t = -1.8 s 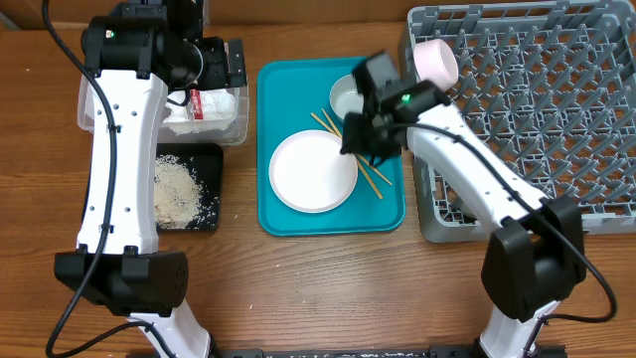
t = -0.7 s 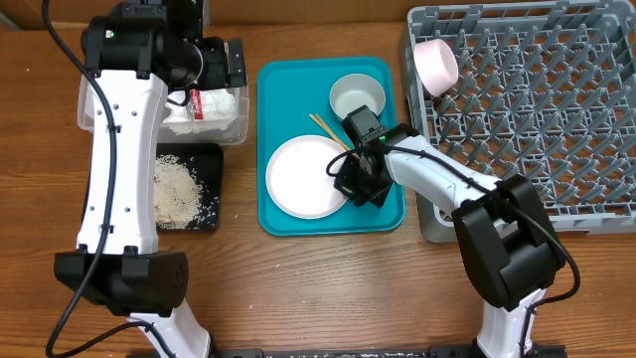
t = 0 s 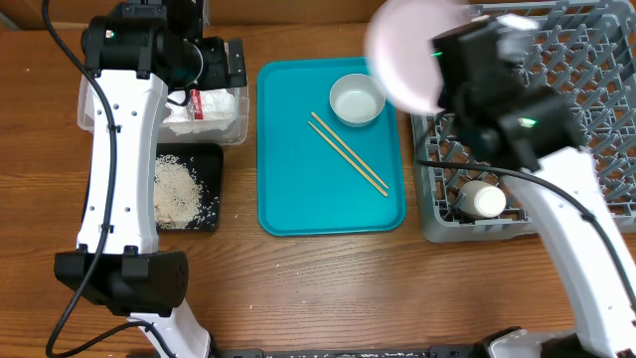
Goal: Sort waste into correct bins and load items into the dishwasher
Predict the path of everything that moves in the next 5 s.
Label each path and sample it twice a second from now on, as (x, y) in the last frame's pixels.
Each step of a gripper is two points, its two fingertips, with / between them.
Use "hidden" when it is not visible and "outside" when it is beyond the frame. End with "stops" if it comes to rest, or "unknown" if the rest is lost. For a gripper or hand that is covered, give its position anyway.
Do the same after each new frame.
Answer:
pink plate: (421, 52) (475, 23) (487, 21) (480, 31) (482, 34) (486, 35) (489, 39) (491, 50) stops
robot's right gripper: (501, 75)/(501, 75) (596, 20)/(596, 20) (548, 43)/(548, 43) (542, 51)/(542, 51) (543, 56)/(544, 56) (544, 54)/(544, 54) (540, 55)/(541, 56) (505, 51)/(549, 67) (444, 7)/(491, 27) (362, 106)/(381, 117) (366, 114)/(382, 125)

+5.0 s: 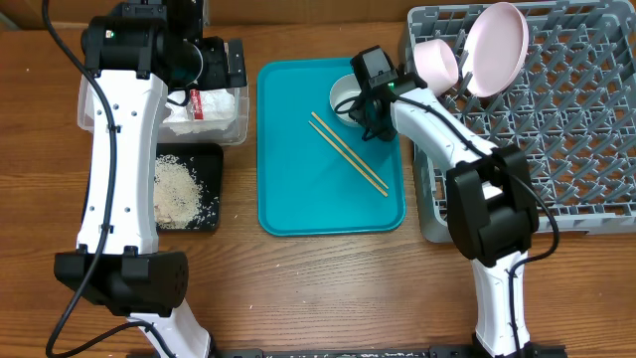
white bowl: (357, 99) (356, 114) (417, 64) (451, 68) (485, 72) (510, 77) (502, 86) (493, 94) (487, 101) (485, 104) (475, 113)
robot's right gripper: (366, 114)/(382, 125) (382, 127)/(382, 127) (467, 82)/(467, 82) (566, 88)/(567, 88) (533, 98)/(533, 98) (529, 88)/(529, 88) (497, 91)/(497, 91) (496, 91)/(496, 91) (502, 93)/(502, 93) (500, 100)/(500, 100) (487, 109)/(491, 107)

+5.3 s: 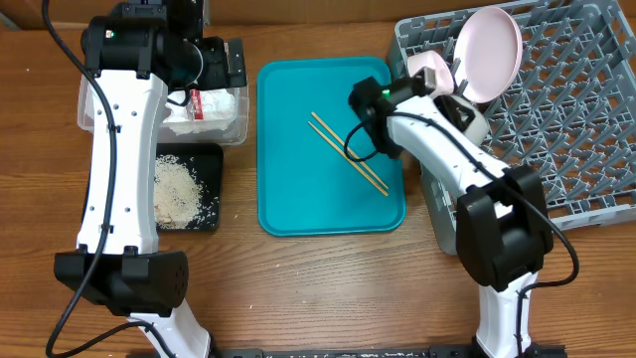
white bowl: (466, 121) (452, 139) hidden (452, 145) stops
wooden chopstick: (348, 159) (348, 159) (348, 159) (348, 159) (348, 159) (348, 159) (335, 162) (296, 172) (272, 176) stops
wooden chopstick: (350, 150) (350, 150) (350, 150) (350, 150) (350, 150) (350, 150) (352, 152) (359, 156) (344, 144) (280, 129) (275, 128)
robot's right gripper: (461, 124)/(473, 116) (409, 116)/(454, 99) (336, 126)/(373, 112) (343, 153)/(365, 141) (354, 146)/(372, 137) (351, 151)/(370, 141) (351, 151)/(369, 141) (363, 159)/(366, 158) (366, 130)/(366, 130) (446, 70)/(446, 70) (354, 73)/(389, 84)

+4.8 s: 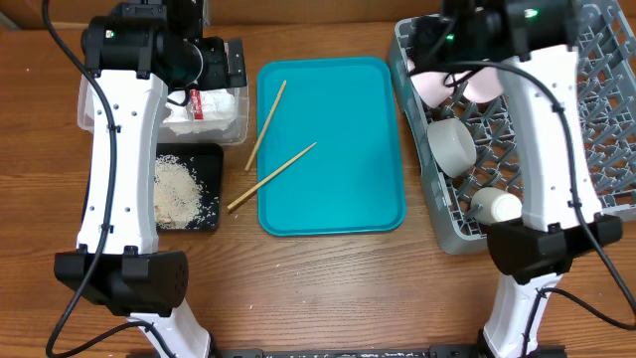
wooden chopstick: (272, 176) (272, 176) (272, 176) (272, 176) (274, 178) (279, 181) (304, 167) (412, 146) (506, 138) (531, 154) (520, 177)
wooden chopstick: (266, 125) (287, 132) (299, 135) (299, 135) (299, 135) (285, 132) (270, 129) stops
robot's right gripper: (400, 58)/(418, 60) (316, 105)/(343, 119) (283, 148)/(299, 157) (282, 163)/(297, 172) (280, 168)/(288, 172) (286, 175)/(288, 176) (299, 169)/(300, 170) (412, 81)/(413, 82) (527, 102)/(528, 102) (521, 117)/(531, 113) (484, 122)/(536, 104)

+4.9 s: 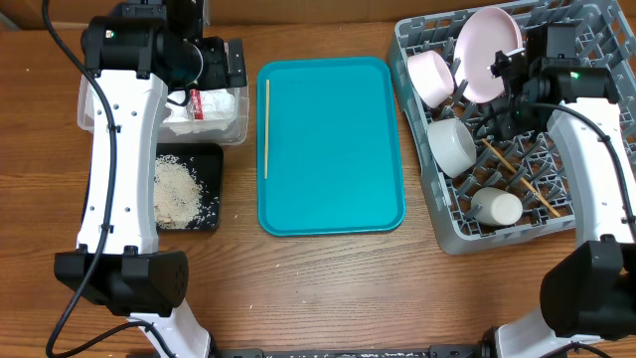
wooden chopstick: (266, 129) (266, 129) (266, 129) (266, 129) (266, 129) (266, 129) (266, 129) (264, 129) (264, 129) (273, 127) (282, 126)
robot's right gripper: (494, 124)/(537, 108) (438, 74)/(482, 66) (331, 74)/(371, 78) (275, 116)/(310, 119) (273, 121)/(306, 122) (267, 122)/(300, 119) (270, 141)/(300, 135) (271, 143)/(300, 137) (265, 138)/(300, 132) (263, 137)/(297, 130) (285, 135)/(299, 133)

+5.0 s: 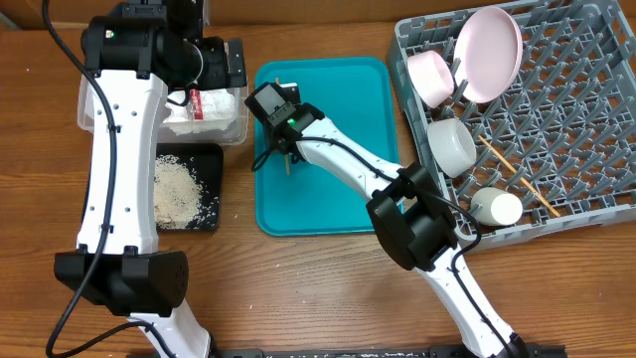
wooden chopstick: (282, 126) (295, 131) (332, 107) hidden (493, 95) (498, 130) (503, 157) stops
robot's right gripper: (285, 135)/(299, 133) (300, 145)/(301, 145) (336, 118)/(336, 118) (434, 99)/(434, 99) (496, 108)/(496, 108) (493, 153)/(548, 146) (490, 85)/(549, 81) (501, 45)/(568, 37) (514, 32)/(587, 23) (529, 32)/(611, 20) (479, 161)/(535, 160)

